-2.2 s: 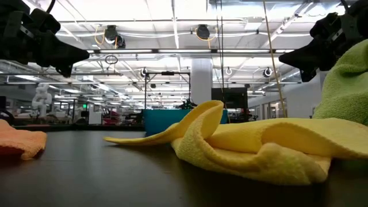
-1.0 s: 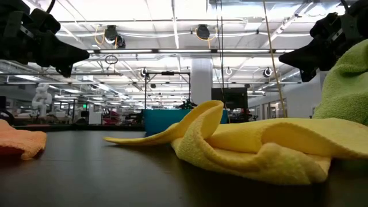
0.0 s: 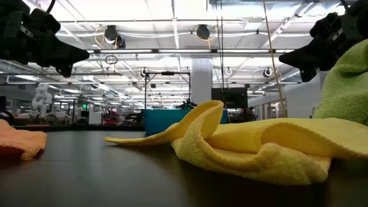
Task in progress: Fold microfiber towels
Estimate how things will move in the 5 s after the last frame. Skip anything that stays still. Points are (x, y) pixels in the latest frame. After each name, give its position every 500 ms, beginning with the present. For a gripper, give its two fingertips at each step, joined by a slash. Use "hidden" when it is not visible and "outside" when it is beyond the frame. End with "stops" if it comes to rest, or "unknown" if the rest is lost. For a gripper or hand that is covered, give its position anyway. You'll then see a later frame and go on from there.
left gripper: (89, 55)/(68, 76) (89, 55)/(68, 76) (89, 55)/(68, 76) (89, 55)/(68, 76) (89, 55)/(68, 76) (89, 55)/(68, 76) (89, 55)/(68, 76) (89, 55)/(68, 76) (89, 55)/(68, 76) (89, 52)/(68, 76) (89, 42)/(67, 76)

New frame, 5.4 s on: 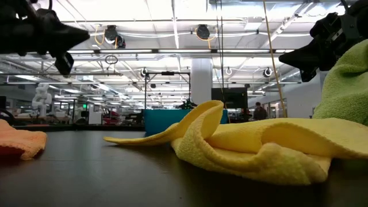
yellow microfiber towel: (259, 145) (259, 145) (259, 145) (259, 145) (259, 145) (259, 145) (259, 145) (257, 145) (252, 144) (250, 137) (242, 116)
left gripper: (90, 35)/(67, 75) (97, 56)/(73, 84) (104, 76)/(80, 92) (110, 85)/(92, 87) (132, 63)/(107, 64) (135, 66)/(130, 69) (118, 118)/(128, 110) (123, 139)/(134, 127) (127, 142)/(132, 134) (138, 95)/(139, 89) (143, 43)/(146, 37)
right gripper: (279, 59)/(305, 82) (279, 59)/(305, 82) (279, 59)/(305, 82) (279, 59)/(305, 82) (279, 59)/(305, 82) (279, 59)/(305, 82) (279, 59)/(305, 82) (279, 59)/(305, 82) (279, 59)/(305, 82) (280, 51)/(304, 77) (279, 22)/(300, 60)

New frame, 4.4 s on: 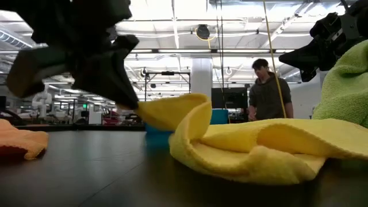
yellow microfiber towel: (251, 142) (247, 115) (219, 120) (173, 129) (168, 131) (164, 132) (166, 133) (173, 134) (174, 137) stops
left gripper: (136, 108)/(138, 102) (143, 44)/(145, 38) (147, 40)/(149, 35) (116, 55)/(120, 51) (101, 56)/(106, 51) (88, 56)/(93, 52) (84, 61)/(90, 57) (75, 74)/(82, 70) (71, 84)/(78, 79) (64, 95)/(72, 90) (38, 120)/(47, 114)
right gripper: (279, 59)/(305, 82) (283, 20)/(303, 59) (266, 31)/(286, 63) (213, 18)/(245, 47) (213, 67)/(232, 84) (215, 115)/(222, 119) (227, 125)/(240, 127) (230, 129)/(238, 130) (229, 128)/(234, 130) (227, 126)/(231, 128) (225, 126)/(229, 127)

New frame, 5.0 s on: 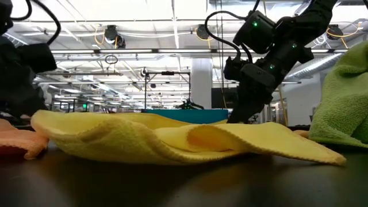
yellow microfiber towel: (173, 139) (167, 137) (168, 138) (168, 138) (167, 138) (166, 138) (167, 138) (169, 139) (171, 136) (144, 114) (144, 82)
left gripper: (38, 120)/(47, 114) (30, 115)/(48, 100) (35, 101)/(57, 90) (28, 105)/(56, 102) (24, 110)/(52, 109) (25, 110)/(49, 105) (39, 110)/(51, 103) (51, 117)/(54, 111) (55, 106)/(58, 101) (69, 54)/(72, 51) (66, 9)/(69, 7)
right gripper: (225, 126)/(229, 127) (225, 126)/(229, 127) (225, 126)/(229, 127) (225, 126)/(229, 127) (225, 126)/(229, 127) (225, 126)/(229, 127) (225, 126)/(229, 127) (225, 126)/(229, 127) (226, 122)/(230, 124) (224, 81)/(227, 82) (232, 21)/(235, 23)

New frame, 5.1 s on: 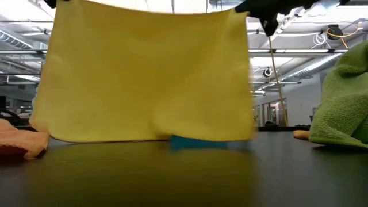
yellow microfiber towel: (146, 75) (153, 60) (157, 61) (160, 86) (171, 103) (174, 105) (178, 108) (177, 116) (177, 124) (179, 132) (179, 132)
left gripper: (64, 1)/(67, 0) outside outside (64, 21)/(67, 18) (87, 58)/(89, 55) (100, 72)/(102, 69) (94, 83)/(96, 80) (89, 90)/(92, 87) (82, 93)/(88, 91) (75, 97)/(83, 95) (103, 54)/(109, 52)
right gripper: (235, 9)/(237, 12) outside outside (246, 22)/(249, 25) (246, 64)/(248, 66) (240, 71)/(242, 73) (248, 72)/(251, 75) (266, 103)/(269, 105) (267, 108)/(272, 111) (265, 106)/(270, 108) (244, 82)/(247, 88)

